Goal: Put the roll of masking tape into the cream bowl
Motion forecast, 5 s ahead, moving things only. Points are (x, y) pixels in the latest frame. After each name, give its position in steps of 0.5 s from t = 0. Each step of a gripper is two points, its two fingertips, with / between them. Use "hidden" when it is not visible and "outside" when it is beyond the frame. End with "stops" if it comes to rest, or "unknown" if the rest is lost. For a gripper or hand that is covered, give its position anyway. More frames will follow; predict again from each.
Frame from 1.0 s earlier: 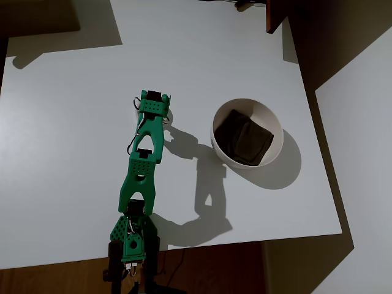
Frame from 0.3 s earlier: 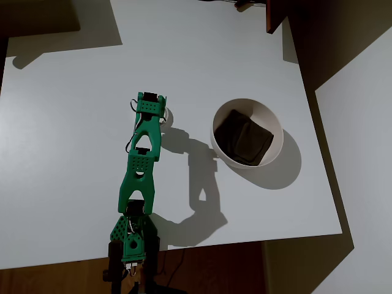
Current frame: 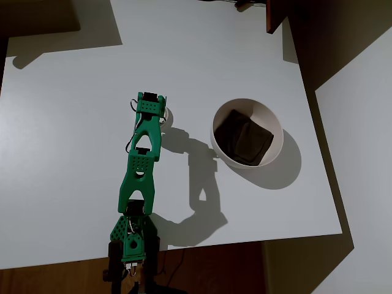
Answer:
roll of masking tape: (153, 113) (145, 98) (157, 86) (200, 96) (243, 106) (260, 118) (259, 130) (253, 135) (247, 140) stops
gripper: (149, 130)/(149, 128) (144, 114)/(144, 111) (154, 107)/(155, 104) (198, 117)/(200, 115) (244, 122)/(246, 120) (251, 138)/(253, 136) (252, 144)/(253, 142) (250, 143)/(256, 138) (249, 139)/(249, 139) (216, 114)/(216, 114) (165, 110)/(165, 110)

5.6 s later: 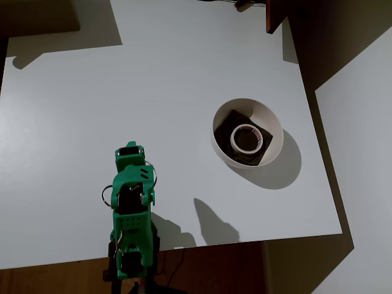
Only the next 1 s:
gripper: (136, 144)/(136, 144) (134, 158)/(134, 158) (133, 167)/(133, 167)

